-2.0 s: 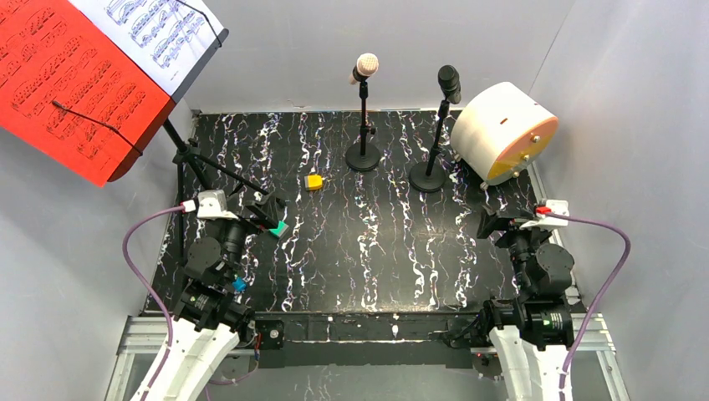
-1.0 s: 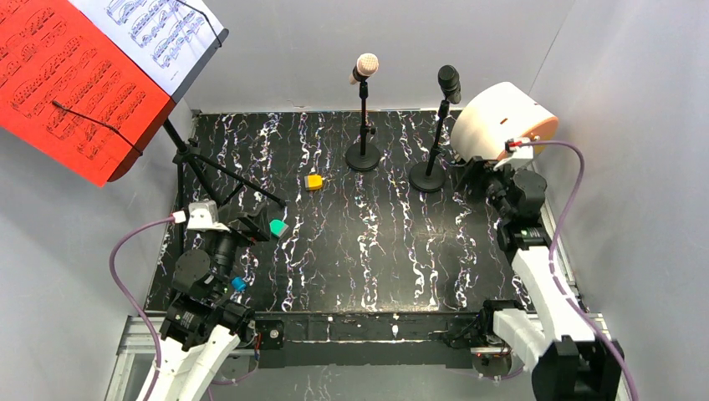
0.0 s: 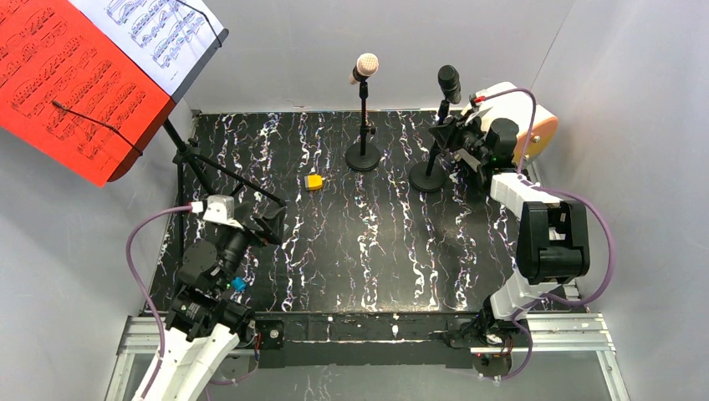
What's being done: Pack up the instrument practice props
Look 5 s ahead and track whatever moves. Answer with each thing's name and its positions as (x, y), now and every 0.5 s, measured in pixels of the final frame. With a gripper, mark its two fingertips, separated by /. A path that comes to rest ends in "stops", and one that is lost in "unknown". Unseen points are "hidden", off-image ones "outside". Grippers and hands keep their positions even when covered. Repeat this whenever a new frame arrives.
black microphone: (450, 84) (417, 119) (380, 148) (359, 157) (358, 151) (364, 150) stops
black round-base microphone stand: (432, 152) (401, 191) (378, 215) (367, 217) (363, 212) stops
left gripper: (284, 208)/(280, 244) (300, 191)/(316, 215) (325, 170)/(351, 192) (342, 155)/(367, 178) (354, 157)/(373, 174) (363, 164)/(374, 174) stops
right gripper: (432, 133)/(444, 125) (400, 168)/(411, 162) (373, 194)/(383, 189) (360, 198)/(369, 192) (357, 195)/(366, 189) (359, 196)/(369, 189) (358, 208)/(384, 195) (375, 213)/(402, 196) (370, 220)/(398, 197) (367, 217)/(388, 200) (364, 215)/(377, 206)

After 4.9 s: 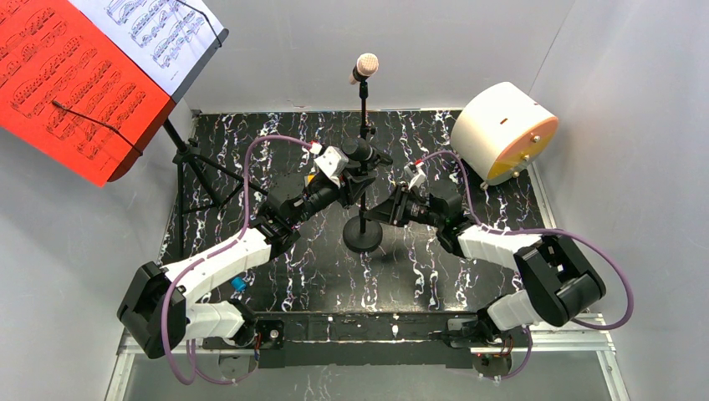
right gripper: (364, 215)/(379, 205) (364, 214)/(371, 209) (360, 215)/(365, 210) (362, 210)/(362, 211) (368, 205)/(360, 215) (369, 210)/(372, 211) (366, 214)/(390, 206) (366, 210)/(382, 207) (361, 208)/(372, 207) stops

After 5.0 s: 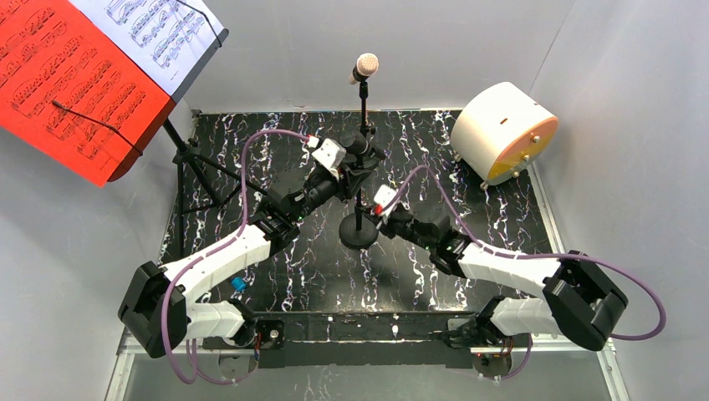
right gripper: (364, 215)/(371, 209) (368, 211)/(365, 216) (366, 211)/(381, 209) (366, 212)/(390, 206) (366, 211)/(380, 207) (363, 218)/(370, 213) (361, 216)/(368, 211) (367, 216)/(374, 209) (363, 217)/(369, 210) (359, 217)/(364, 212) (361, 211)/(358, 216)

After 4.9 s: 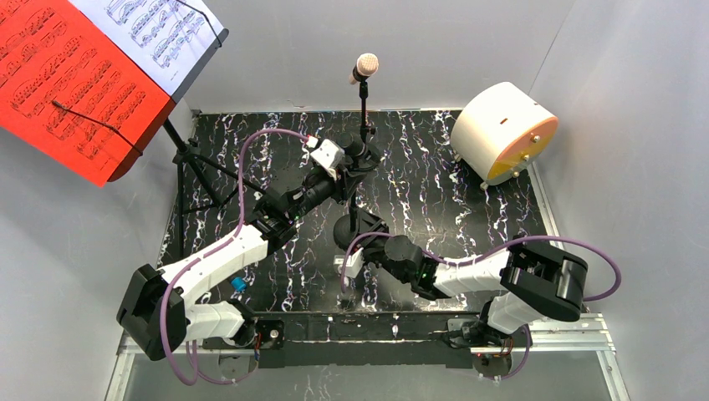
black microphone: (360, 153) (360, 153) (360, 153) (360, 153) (358, 153) (356, 152) (355, 153) (353, 159) (350, 167) (342, 177) (343, 182)
left gripper: (356, 165)/(367, 174) (356, 165)/(367, 174) (356, 165)/(367, 174) (356, 165)/(367, 174) (353, 165)/(365, 174) (351, 165)/(362, 174) (351, 166)/(362, 175) (351, 175)/(362, 183) (350, 186)/(361, 192) (342, 197)/(354, 203) (343, 204)/(355, 209)
right gripper: (362, 209)/(357, 217) (353, 220)/(371, 207) (359, 215)/(382, 206) (359, 213)/(381, 206) (356, 216)/(363, 210) (353, 216)/(359, 210) (363, 204)/(358, 212) (364, 210)/(373, 201) (366, 214)/(386, 196) (370, 218)/(392, 203) (369, 221)/(391, 205)

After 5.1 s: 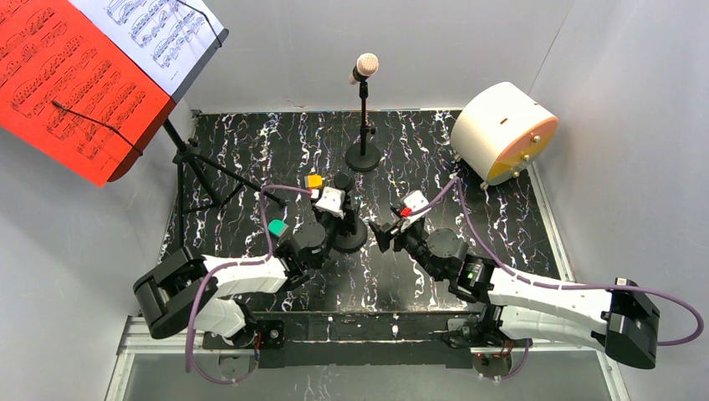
black microphone: (343, 183) (343, 183) (343, 184) (342, 186) (348, 189) (348, 190) (336, 196) stops
left gripper: (343, 206)/(356, 210) (338, 213)/(357, 223) (332, 204)/(351, 219) (332, 203)/(352, 217) (338, 201)/(353, 214) (341, 199)/(352, 210) (330, 203)/(339, 213) stops
right gripper: (369, 222)/(391, 206) (360, 215)/(384, 193) (341, 204)/(355, 174) (337, 204)/(330, 176) (349, 209)/(339, 186) (354, 208)/(342, 184) (354, 232)/(363, 216) (362, 254)/(358, 217) (351, 239)/(345, 206) (347, 234)/(342, 207) (346, 234)/(353, 211)

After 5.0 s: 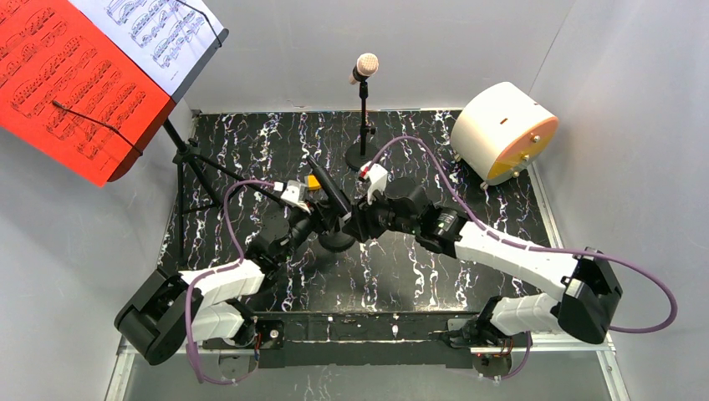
black microphone: (336, 197) (353, 204) (370, 220) (391, 233) (422, 225) (455, 225) (489, 205) (494, 192) stops
black round-base microphone stand: (336, 224) (343, 219) (340, 207) (333, 199) stops
left gripper: (328, 203)/(338, 213) (338, 197)/(348, 207) (335, 184)/(344, 194) (328, 178)/(337, 190) (327, 181)/(336, 199) (309, 175)/(322, 207) (303, 163)/(310, 199) (295, 172)/(302, 206) stops
right gripper: (346, 234)/(354, 212) (364, 239)/(375, 220) (377, 252)/(390, 234) (393, 262)/(405, 243) (413, 254)/(422, 235) (440, 237)/(449, 219) (464, 226)/(468, 204) (462, 214)/(467, 188) (455, 208)/(465, 181) (432, 201)/(447, 171) (367, 216)/(387, 192)

